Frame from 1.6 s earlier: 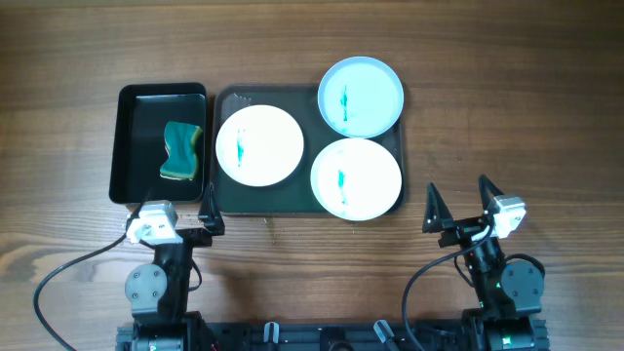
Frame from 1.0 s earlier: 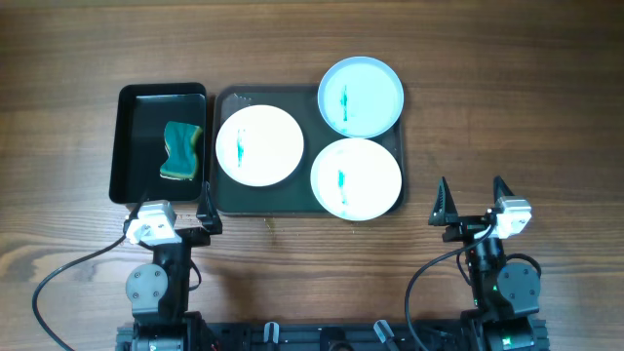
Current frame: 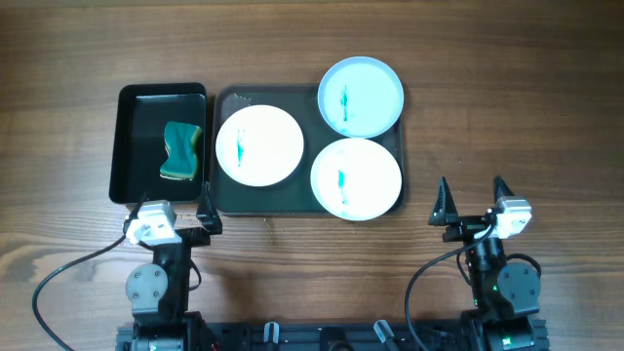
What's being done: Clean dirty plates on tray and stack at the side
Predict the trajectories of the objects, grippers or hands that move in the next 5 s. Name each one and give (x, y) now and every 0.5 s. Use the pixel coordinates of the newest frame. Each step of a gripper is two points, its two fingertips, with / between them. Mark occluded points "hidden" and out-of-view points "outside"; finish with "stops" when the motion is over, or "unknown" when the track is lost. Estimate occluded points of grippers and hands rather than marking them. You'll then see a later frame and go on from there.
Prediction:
robot's left gripper: (152, 189)/(203, 183) (152, 189)/(203, 183) (152, 189)/(203, 183) (152, 189)/(203, 183) (154, 186)/(206, 183) (137, 151)/(195, 144) (163, 139)/(214, 131) (154, 138)/(204, 125) (146, 140)/(197, 124) (146, 141)/(197, 124) (152, 145)/(198, 130)
robot's right gripper: (443, 178)/(494, 177) (443, 178)/(494, 177) (443, 178)/(494, 177) (443, 179)/(494, 177) (440, 176)/(494, 169) (432, 139)/(488, 127) (404, 113)/(454, 105) (339, 114)/(372, 113) (298, 119)/(318, 121) (301, 138)/(311, 139) (299, 145)/(300, 145)

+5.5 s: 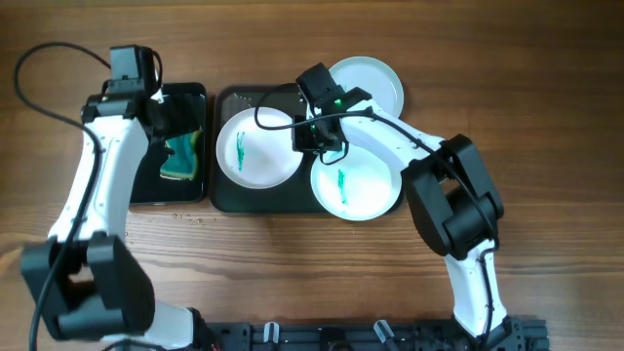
green and yellow sponge: (180, 150) (180, 150) (181, 151) (182, 152) (194, 152) (218, 153) (243, 154) (239, 153) (235, 151) (276, 142) (242, 152)
robot's left gripper: (150, 131)/(189, 119) (170, 135)/(194, 130) (175, 155)/(191, 151) (183, 153)/(183, 153) (185, 125)/(185, 125) (236, 131)/(236, 131) (241, 151)/(242, 151) (270, 139)/(271, 139) (231, 147)/(231, 147) (277, 142)/(277, 142) (235, 149)/(235, 149)

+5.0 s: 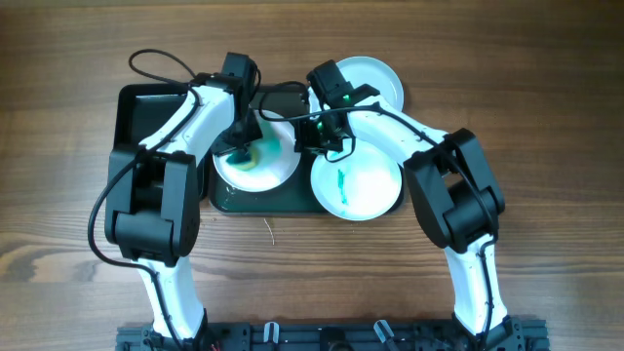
green and yellow sponge: (242, 152) (250, 152) (268, 143) (242, 150) (216, 145) (200, 145) (183, 145) (178, 145) (178, 145) (183, 145) (205, 141)
white plate: (256, 151) (257, 151) (258, 149) (257, 151) (257, 151) (264, 139) (271, 126) (278, 120) (283, 117) (302, 106) (421, 83)
robot's left gripper: (235, 149)/(235, 149) (263, 152)/(264, 152) (255, 141)/(255, 141) (233, 157)/(233, 157) (212, 139)/(212, 139) (173, 140)/(173, 140) (173, 138)/(173, 138) (173, 138)/(174, 138) (174, 138)/(174, 138) (178, 138)/(178, 138) (202, 133)/(202, 133)
robot's right gripper: (298, 149)/(298, 149) (299, 150)/(300, 150) (299, 149)/(299, 149) (296, 151)/(297, 151) (298, 150)/(298, 150) (308, 133)/(308, 133) (312, 120)/(313, 120) (314, 106)/(314, 106) (309, 113)/(309, 113) (348, 100)/(348, 100) (467, 102)/(467, 102)

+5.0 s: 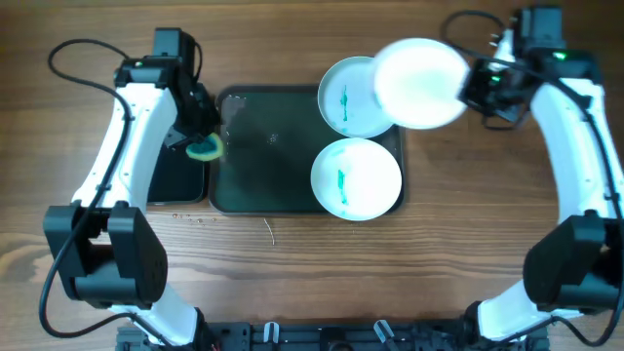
green and yellow sponge: (205, 141) (211, 139) (211, 139) (211, 139) (211, 139) (211, 139) (211, 138) (213, 137) (220, 134) (228, 133) (229, 134)
white plate: (421, 83) (447, 135) (451, 140) stops
white plate: (356, 179) (356, 179) (356, 179) (356, 179) (356, 179) (354, 181) (326, 174) (290, 153) (282, 152) (282, 153) (276, 154)
robot's left gripper: (202, 133)/(202, 133) (207, 132)/(207, 132) (207, 132)/(207, 132) (207, 132)/(207, 132) (207, 131)/(207, 131) (207, 131)/(207, 131) (207, 129)/(208, 129) (207, 129)/(208, 129) (221, 126)/(221, 126) stops
robot's right gripper: (467, 102)/(467, 102) (486, 151)/(486, 151) (474, 156)/(494, 169) (426, 159)/(447, 168) (395, 182)/(409, 184) (395, 186)/(395, 186) (362, 178)/(362, 178) (332, 151)/(332, 152) (316, 159)/(327, 162) (324, 139)/(332, 140) (317, 153)/(317, 153)

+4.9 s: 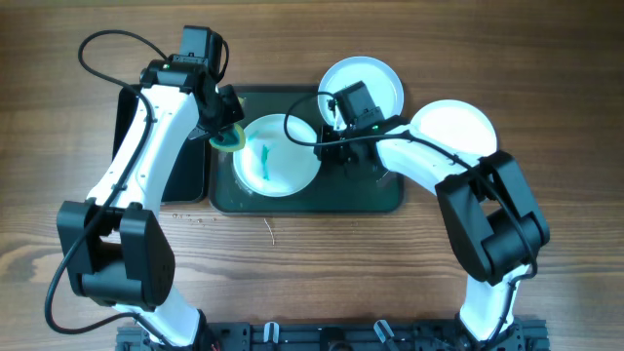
green and yellow sponge: (228, 133) (233, 139) (259, 152) (286, 164) (264, 147) (253, 163) (286, 152) (253, 161) (272, 169) (274, 155) (258, 163)
white plate: (277, 155) (275, 150) (275, 152) (276, 154) (273, 148) (270, 160) (270, 154) (262, 162) (264, 165) (267, 154) (263, 162)
robot's left gripper: (225, 124)/(225, 124) (232, 134)/(232, 134) (255, 158)/(255, 158) (292, 161)/(293, 161) (257, 143)/(257, 143) (257, 163)/(257, 163) (284, 149)/(284, 149) (243, 158)/(244, 158) (276, 164)/(276, 164) (262, 149)/(262, 149) (260, 163)/(260, 163)
robot's right gripper: (316, 151)/(318, 151) (317, 154)/(317, 154) (316, 154)/(316, 154) (317, 153)/(318, 153) (314, 154)/(314, 154) (311, 158)/(312, 159) (311, 158)/(312, 158) (305, 162)/(306, 162) stops

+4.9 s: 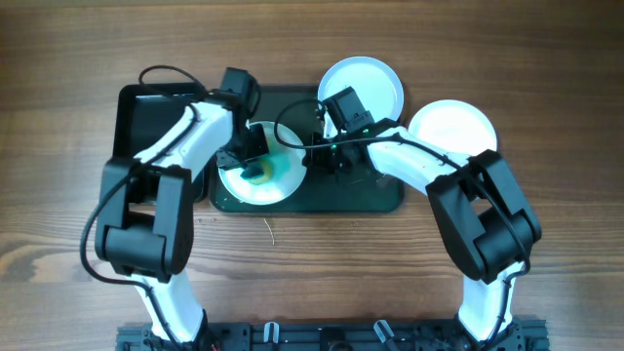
green and yellow sponge: (256, 165) (263, 157) (244, 169) (264, 162) (249, 165) (269, 158) (258, 154) (236, 151) (227, 147) (231, 142) (232, 140)
white plate: (262, 163) (266, 156) (265, 163) (267, 156) (264, 159) (267, 159) (265, 159) (264, 160) (276, 165) (311, 148) (323, 136)
robot's left gripper: (254, 162)/(254, 162) (271, 154)/(271, 154) (234, 168)/(234, 168) (272, 160)/(272, 160) (226, 162)/(226, 162) (271, 156)/(271, 156) (254, 144)/(254, 144) (228, 166)/(228, 166) (222, 139)/(222, 139) (228, 131)/(228, 131) (228, 130)/(228, 130)
robot's right gripper: (306, 162)/(306, 162) (309, 159)/(310, 159) (306, 161)/(307, 161) (308, 161)/(309, 161) (306, 161)/(306, 161) (310, 159)/(310, 159) (308, 159)/(309, 159) (307, 161)/(307, 161) (320, 165)/(320, 165) (361, 137)/(361, 137) (360, 131)/(360, 130)

